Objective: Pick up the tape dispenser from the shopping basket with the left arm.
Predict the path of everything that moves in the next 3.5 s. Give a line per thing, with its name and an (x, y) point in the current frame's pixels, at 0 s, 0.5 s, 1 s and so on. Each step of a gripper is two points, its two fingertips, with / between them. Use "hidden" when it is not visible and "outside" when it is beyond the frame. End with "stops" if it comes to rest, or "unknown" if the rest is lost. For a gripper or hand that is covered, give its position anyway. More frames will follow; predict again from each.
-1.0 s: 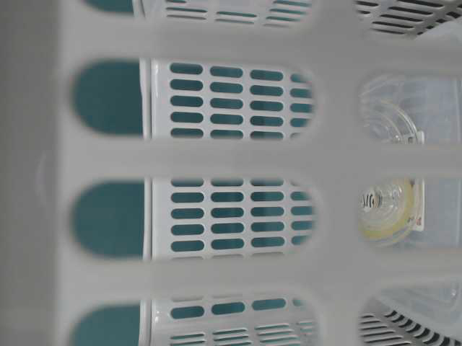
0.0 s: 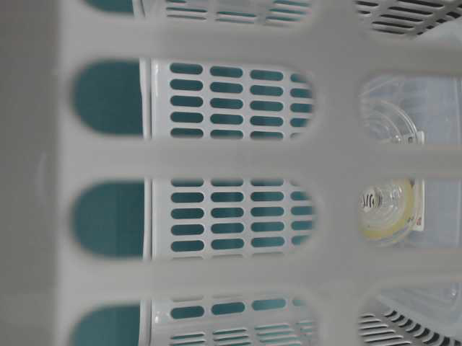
clear tape dispenser with yellowish tape: (377, 172) (377, 172) (375, 171) (243, 164) (112, 156) (73, 155) (98, 158) (123, 161)
black robot gripper: outside (195, 202)/(189, 195) (380, 203)/(374, 195) (249, 195)/(244, 188) (118, 187)/(114, 181) (80, 185)/(76, 180) (106, 188)/(102, 183) (132, 190)/(128, 185)

